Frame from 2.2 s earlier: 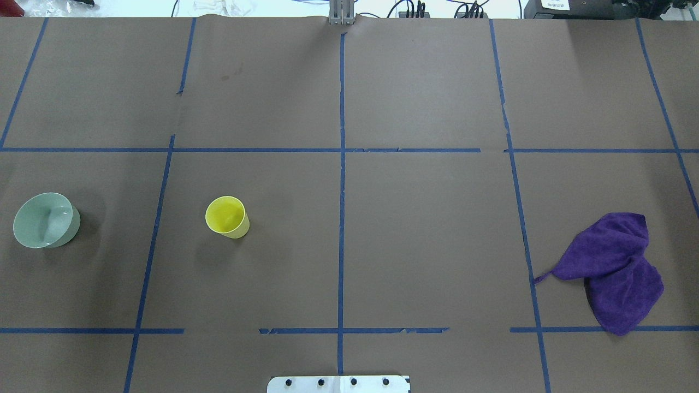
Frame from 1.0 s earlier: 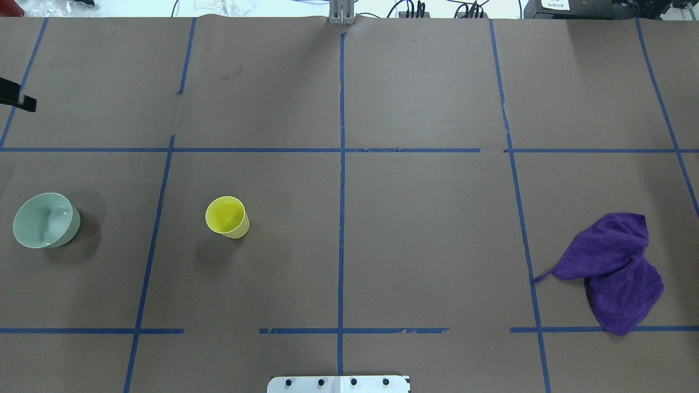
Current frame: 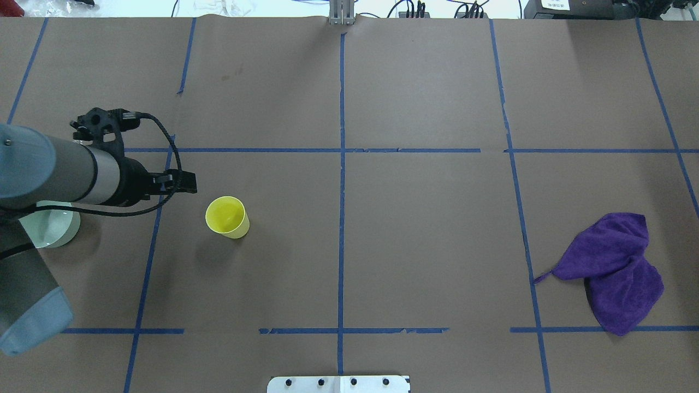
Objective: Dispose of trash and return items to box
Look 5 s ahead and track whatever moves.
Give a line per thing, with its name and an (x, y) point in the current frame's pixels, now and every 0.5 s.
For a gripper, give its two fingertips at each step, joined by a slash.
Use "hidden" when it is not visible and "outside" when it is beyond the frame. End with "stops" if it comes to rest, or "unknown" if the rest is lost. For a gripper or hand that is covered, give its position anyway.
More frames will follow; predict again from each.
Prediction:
yellow cup: (227, 217) (227, 217) (227, 217) (231, 219) (215, 190) (168, 134) (94, 80) (22, 42) hidden hidden hidden
purple cloth: (615, 269) (615, 269) (615, 269) (615, 269) (615, 269) (615, 269) (615, 269) (615, 269) (615, 269) (614, 267) (616, 254)
left gripper: (196, 182)/(178, 182) (230, 204)/(212, 204) (235, 214)/(218, 214) (230, 217)/(224, 217) (210, 182)/(205, 182) (158, 124)/(153, 124) (80, 66)/(75, 66) (4, 22)/(0, 22) outside outside outside
right gripper: outside outside outside outside outside (692, 175)/(698, 175) (673, 194)/(683, 194) (639, 229)/(655, 229) (621, 241)/(636, 241) (621, 243)/(631, 243) (640, 230)/(646, 230)

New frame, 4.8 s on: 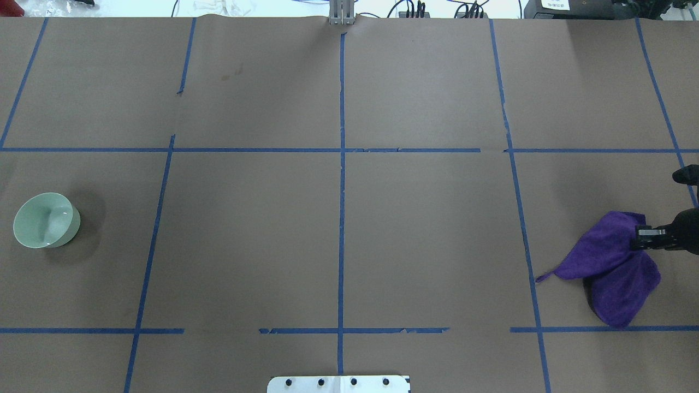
purple cloth: (614, 265) (620, 237) (645, 218) (673, 199) (696, 183) hidden hidden hidden hidden hidden hidden
right gripper: (631, 238)/(637, 238) (654, 217)/(660, 217) outside outside outside outside outside outside outside outside outside

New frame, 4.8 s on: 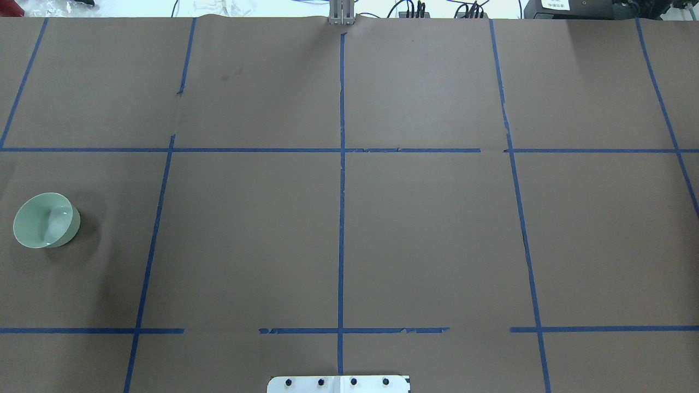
pale green bowl: (46, 221) (46, 221) (46, 221) (47, 221) (51, 223) (49, 225) (31, 220) (6, 204) hidden hidden hidden
left gripper: outside outside (23, 208)/(7, 207) (36, 221)/(20, 221) (37, 223)/(26, 223) (33, 225)/(27, 225) (24, 225)/(17, 225) outside outside outside outside

